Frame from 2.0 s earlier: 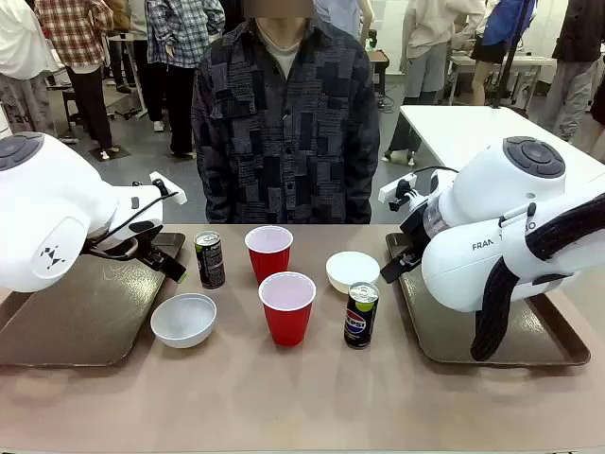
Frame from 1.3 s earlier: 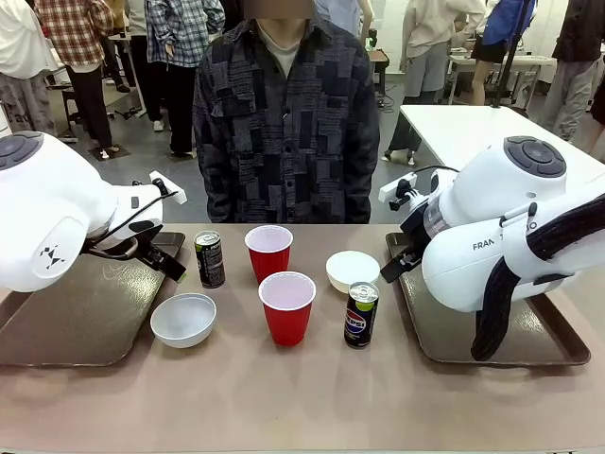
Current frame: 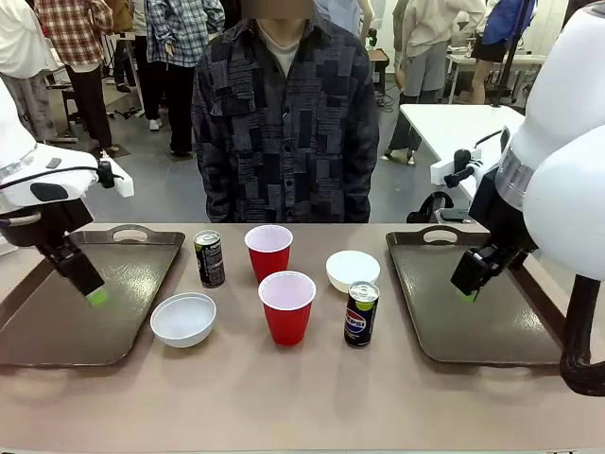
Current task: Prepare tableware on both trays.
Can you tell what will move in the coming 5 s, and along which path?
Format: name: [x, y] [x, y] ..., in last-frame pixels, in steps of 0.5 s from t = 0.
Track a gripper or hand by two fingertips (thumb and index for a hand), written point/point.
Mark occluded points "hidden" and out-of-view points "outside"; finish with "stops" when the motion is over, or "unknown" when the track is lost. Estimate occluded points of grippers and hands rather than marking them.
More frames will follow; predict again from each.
red plastic cup: [287, 308] [287, 308] [287, 308] [287, 308] [287, 308] [287, 308] [286, 308] [286, 276] [285, 138] [294, 103] [377, 152]
hand on the right: outside outside outside outside [341, 232]/[350, 244] [314, 249]/[334, 269] [286, 267]/[318, 295] [274, 252]/[304, 280] [262, 157]/[278, 169] [274, 118]/[285, 128] [365, 148]/[387, 157]
robot's left gripper: [98, 303]/[73, 274] [102, 299]/[76, 274] [79, 254]/[64, 264] [22, 249]/[4, 273] [23, 237]/[5, 264] [18, 240]/outside [18, 240]/outside [46, 243]/[18, 266] [120, 260]/[74, 265] [162, 299]/[118, 292] [183, 306]/[142, 298]
robot's right gripper: [508, 268]/[464, 295] [500, 263]/[457, 285] [530, 260]/[500, 243] [592, 272]/[581, 239] [575, 281]/[559, 249] [584, 282]/[569, 249] stops

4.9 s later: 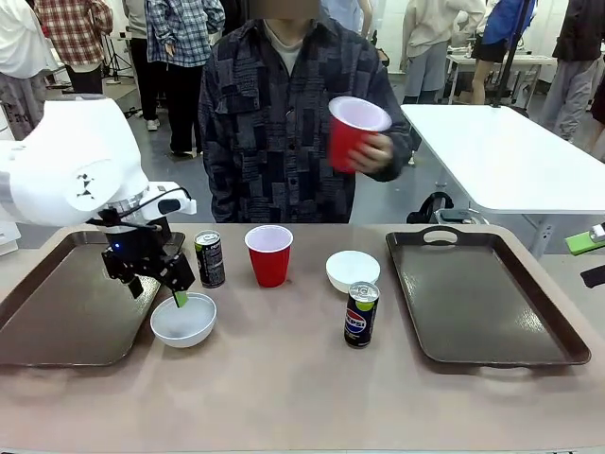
red plastic cup: [356, 133] [461, 226] [482, 246] stops
black Pepsi can: [210, 259] [210, 259] [210, 259] [210, 259] [210, 259] [210, 259] [206, 256] [173, 242] [103, 237] [105, 245] [107, 252]
white bowl: [183, 320] [183, 320] [186, 321] [194, 323] [193, 318] [157, 271] [92, 254] [46, 263] [24, 300] [49, 303] [74, 305]
hand on the left: outside outside outside outside outside [212, 201]/[203, 211] [224, 242]/[188, 264] [190, 240]/[163, 250] [120, 237]/[89, 251] outside outside
hand on the right: [347, 131]/[364, 139] [439, 220]/[478, 230] [449, 207]/[467, 202] outside outside outside outside outside outside outside outside
robot's left gripper: [180, 303]/[139, 295] [188, 318]/[155, 311] [182, 319]/[165, 315] [175, 319]/[172, 319] [172, 314]/[171, 314] [143, 273]/[141, 273] [69, 257]/[67, 257] [22, 258]/[20, 258] outside outside [18, 300]/[16, 300]

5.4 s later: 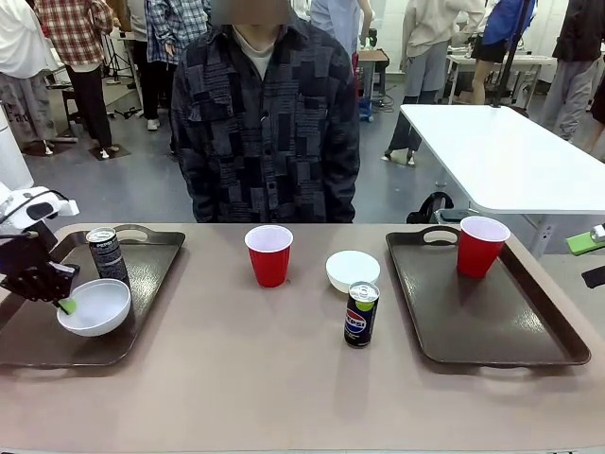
black Pepsi can: [360, 315] [360, 315] [360, 315] [360, 315] [360, 315] [360, 315] [360, 315] [343, 284] [304, 166] [278, 77] [310, 103]
hand on the right: outside outside outside outside [340, 210]/[339, 219] [356, 224]/[364, 232] [345, 290]/[381, 317] [332, 269]/[353, 295] [288, 166]/[299, 182] [259, 81]/[266, 91] [292, 106]/[302, 113]
robot's left gripper: [67, 308]/[65, 308] [87, 302]/[47, 306] [81, 309]/[50, 312] [65, 289]/[35, 296] [30, 227]/[27, 255] [5, 201]/[15, 236] [14, 204]/[20, 245] stops
robot's right gripper: [584, 281]/[569, 248] [584, 281]/[569, 248] [584, 281]/[569, 248] [584, 281]/[569, 248] [584, 281]/[569, 248] [584, 281]/[569, 248] [581, 281]/[562, 250] [519, 282]/[475, 263] [485, 282]/[439, 271] [484, 281]/[439, 270] [459, 273]/[413, 275]

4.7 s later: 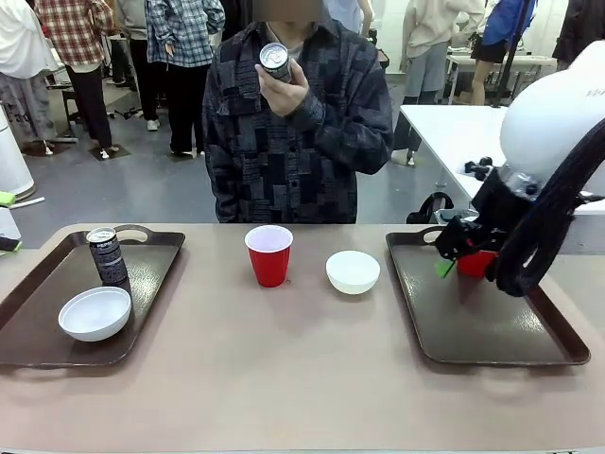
black Pepsi can: [276, 64] [332, 130] [388, 195] [444, 260] stops
hand on the right: [257, 66]/[264, 77] [315, 133]/[328, 137] [372, 199]/[393, 198] [430, 266]/[458, 259] outside outside outside outside outside outside outside
robot's right gripper: [486, 279]/[439, 273] [444, 275]/[400, 278] [471, 282]/[427, 285] [531, 276]/[485, 278] [529, 284]/[483, 285] [471, 281]/[424, 278] [406, 274]/[362, 271] [406, 272]/[362, 269] [395, 263]/[354, 258] [372, 267]/[363, 266] [374, 271]/[371, 271]

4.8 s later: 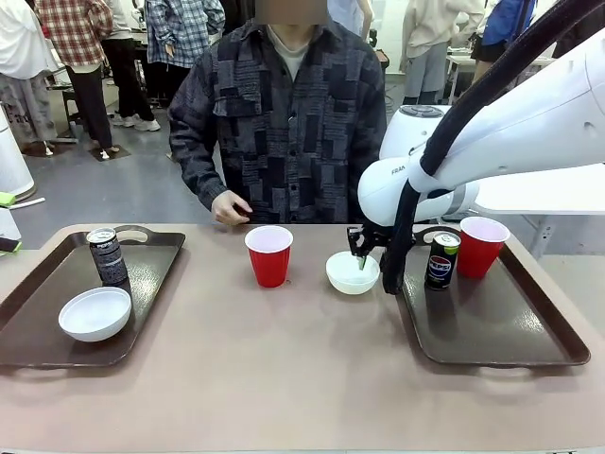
red plastic cup: [269, 255] [269, 255] [272, 232] [276, 165] [279, 109] [194, 166] [140, 235] [144, 240] stops
white bowl: [353, 272] [350, 271] [357, 264] [372, 254] [417, 272] [450, 277] [454, 280] [456, 301] [458, 310] stops
hand on the left: [251, 210]/[248, 219] [277, 244]/[251, 268] [288, 238]/[259, 260] [299, 183]/[275, 199] [303, 131]/[292, 138] [220, 163]/[187, 188] [166, 234]/[124, 249] [156, 210]/[123, 213] outside outside outside
robot's right gripper: [373, 268]/[366, 268] [373, 273]/[371, 273] [374, 270]/[372, 270] [396, 254]/[394, 254] [446, 273]/[444, 273] [485, 276]/[483, 276] [483, 277]/[480, 277] [481, 300]/[479, 300] [491, 310]/[472, 309] [505, 306]/[464, 303] [528, 285]/[477, 283]

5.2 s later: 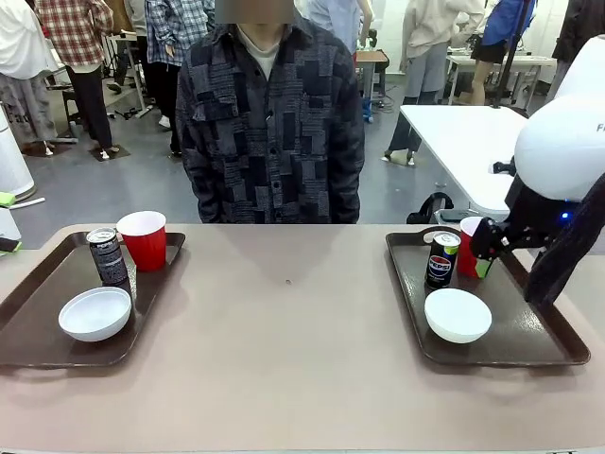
hand on the right: outside outside outside outside outside outside outside outside outside [307, 50]/[304, 56] [308, 26]/[303, 32]
robot's right gripper: [534, 274]/[481, 273] [535, 272]/[481, 271] [524, 276]/[471, 268] [455, 255]/[424, 210] [423, 258]/[405, 219] [431, 284]/[417, 251] stops

